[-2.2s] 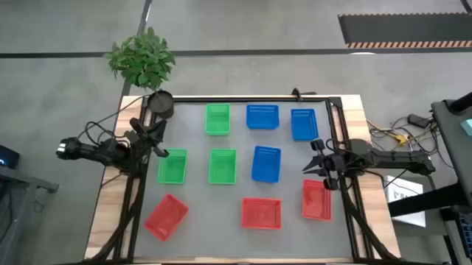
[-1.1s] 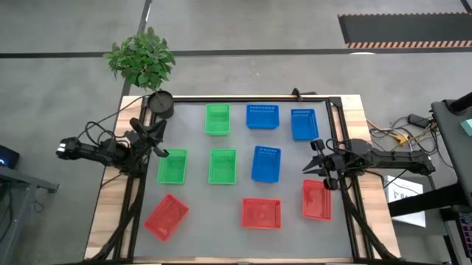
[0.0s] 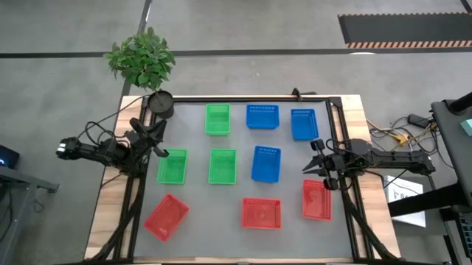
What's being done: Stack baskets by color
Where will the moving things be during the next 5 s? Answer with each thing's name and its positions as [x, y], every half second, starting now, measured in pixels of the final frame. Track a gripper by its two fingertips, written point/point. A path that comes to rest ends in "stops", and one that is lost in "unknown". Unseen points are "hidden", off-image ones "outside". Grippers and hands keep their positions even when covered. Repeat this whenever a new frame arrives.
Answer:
robot's left gripper: [167, 122]/[168, 122] [167, 122]/[168, 122] [167, 122]/[168, 122] [167, 122]/[168, 122] [167, 122]/[168, 122] [167, 122]/[168, 122] [167, 122]/[168, 122] [158, 114]/[158, 115] [155, 139]/[155, 139] stops
robot's right gripper: [302, 173]/[301, 172] [302, 173]/[301, 172] [302, 173]/[301, 172] [302, 173]/[301, 172] [303, 172]/[303, 170] [303, 157]/[302, 156] [292, 134]/[292, 134] [293, 130]/[294, 129] [300, 119]/[301, 118] [292, 118]/[293, 118] [294, 117]/[298, 114]

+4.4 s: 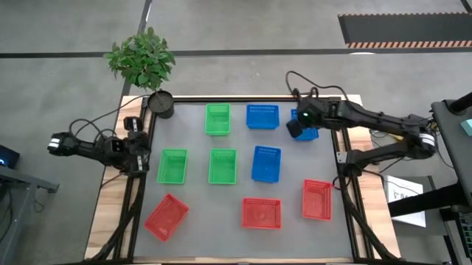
blue plastic basket: [304, 124] [304, 124] [304, 124] [304, 124] [305, 124] [303, 121] [306, 115] [290, 106] [265, 108] stops
robot's left gripper: [151, 136]/[151, 136] [156, 137]/[156, 138] [157, 137]/[157, 138] [157, 135]/[157, 135] [156, 134]/[157, 135] [156, 134]/[156, 134] [156, 130]/[156, 130] [153, 128]/[153, 129] [159, 131]/[159, 131] stops
robot's right gripper: [297, 118]/[298, 117] [293, 117]/[296, 115] [292, 124]/[300, 118] [288, 130]/[296, 126] [288, 132]/[293, 129] [292, 131]/[292, 131] [299, 126]/[299, 126] [293, 116]/[293, 116] [272, 120]/[272, 120] [267, 115]/[267, 115] [269, 117]/[269, 117]

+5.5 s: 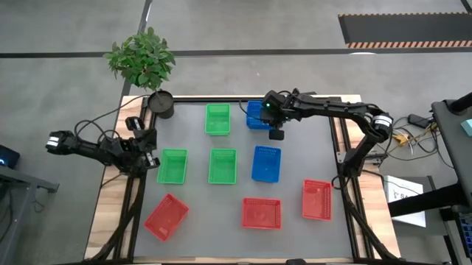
green plastic basket: [223, 166] [223, 166] [223, 166] [223, 166] [223, 166] [223, 166] [223, 166] [223, 166] [224, 166] [227, 158] [232, 135]
robot's left gripper: [159, 131]/[159, 131] [164, 133]/[164, 134] [183, 142]/[183, 142] [212, 143]/[212, 143] [231, 151]/[231, 151] [228, 185]/[228, 185] [225, 179]/[225, 185] [227, 181]/[226, 188] [229, 184]/[229, 184] [230, 174]/[230, 174] [230, 151]/[230, 151]
robot's right gripper: [268, 120]/[268, 119] [270, 124]/[270, 120] [268, 139]/[268, 137] [279, 135]/[279, 134] [285, 135]/[285, 134] [290, 138]/[290, 136] [289, 139]/[289, 137] stops

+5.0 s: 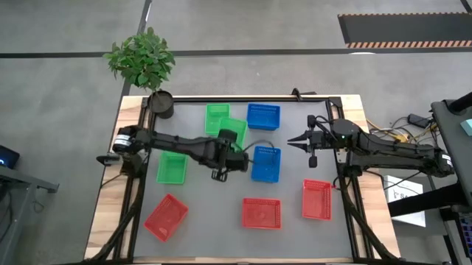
green plastic basket: [232, 135] [218, 114] [217, 112] [216, 111] [217, 114] [217, 116] stops
robot's left gripper: [230, 151]/[230, 151] [222, 128]/[222, 128] [220, 126]/[220, 126] [221, 125]/[221, 125] [221, 126]/[221, 126] [220, 124]/[220, 126] [220, 122]/[221, 126] [222, 117]/[223, 123] [220, 120]/[221, 125] [220, 122]/[220, 122] [219, 122]/[219, 122]

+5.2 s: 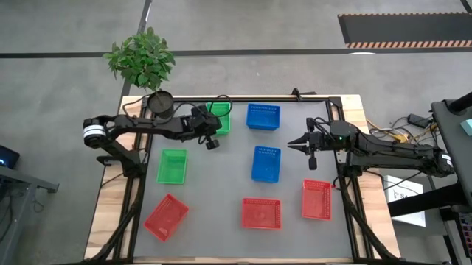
blue plastic basket: [266, 164] [266, 164] [266, 164] [266, 164] [266, 164] [266, 164] [266, 164] [267, 163] [268, 157] [266, 141] [264, 125]
robot's left gripper: [218, 124]/[218, 124] [240, 107]/[240, 107] [231, 95]/[231, 95] [224, 94]/[224, 94] [222, 142]/[222, 142] [217, 156]/[217, 156] [216, 145]/[216, 145] [213, 137]/[213, 137] [210, 133]/[210, 133] [198, 128]/[198, 128] [195, 126]/[195, 126]
robot's right gripper: [289, 144]/[289, 143] [289, 145]/[289, 144] [288, 144]/[288, 143] [288, 147]/[288, 146] [289, 162]/[289, 160] [289, 163]/[289, 162] [283, 171]/[279, 164] [279, 170]/[274, 165] [275, 169]/[274, 169] [258, 149]/[258, 149] [262, 120]/[262, 120]

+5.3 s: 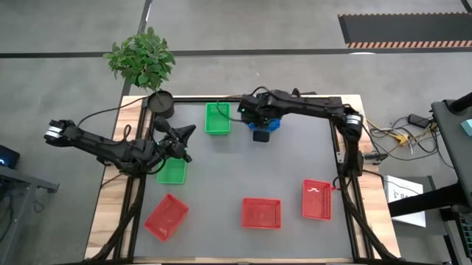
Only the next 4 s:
robot's left gripper: [194, 125]/[194, 125] [193, 125]/[193, 125] [193, 125]/[193, 125] [193, 125]/[193, 125] [193, 125]/[193, 125] [194, 125]/[194, 125] [196, 126]/[196, 126] [210, 137]/[210, 137] [232, 146]/[232, 146]
robot's right gripper: [258, 121]/[258, 121] [266, 121]/[266, 121] [261, 121]/[261, 121] [262, 121]/[262, 119] [262, 124]/[262, 119] [247, 141]/[247, 139] [250, 156]/[250, 155] [264, 156]/[264, 155] [285, 154]/[285, 153]

